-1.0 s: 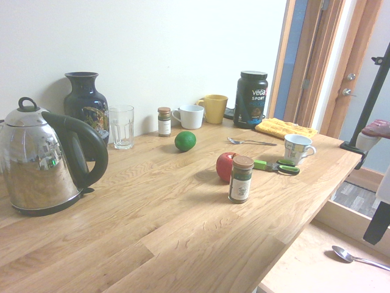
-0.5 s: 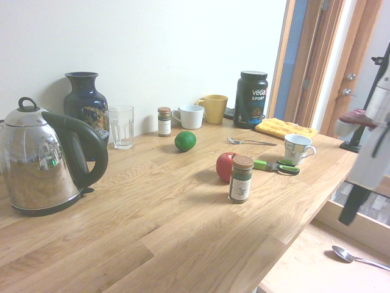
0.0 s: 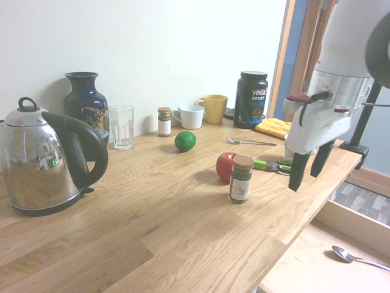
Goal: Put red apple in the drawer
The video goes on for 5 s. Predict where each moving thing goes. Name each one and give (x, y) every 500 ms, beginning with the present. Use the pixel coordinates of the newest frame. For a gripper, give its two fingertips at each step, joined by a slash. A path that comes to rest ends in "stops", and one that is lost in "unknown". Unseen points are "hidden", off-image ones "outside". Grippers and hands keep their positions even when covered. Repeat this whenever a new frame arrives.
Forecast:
red apple: (230, 167) (230, 167) (230, 167) (230, 167) (230, 167) (230, 167) (231, 167) (232, 161) (231, 134) (233, 112) (251, 110)
robot gripper: (293, 190)/(314, 176) (261, 163)/(283, 153) (240, 152)/(263, 144) (225, 155)/(248, 147) (224, 167)/(247, 158) (222, 175)/(245, 166) (222, 177)/(245, 168) (223, 171)/(244, 163) (221, 144)/(243, 137) (223, 122)/(246, 116) (240, 120)/(264, 114)

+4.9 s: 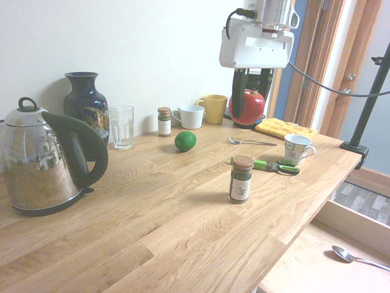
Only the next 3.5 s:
red apple: (247, 107) (269, 121) (310, 155) (366, 209) (379, 241) (371, 256) (360, 270) (352, 281)
robot gripper: (236, 117)/(260, 112) (258, 133)/(282, 125) (301, 169)/(322, 157) (362, 227)/(378, 210) (376, 260)/(389, 241) (366, 274)/(381, 256) (354, 284)/(369, 269) (344, 292)/(360, 280)

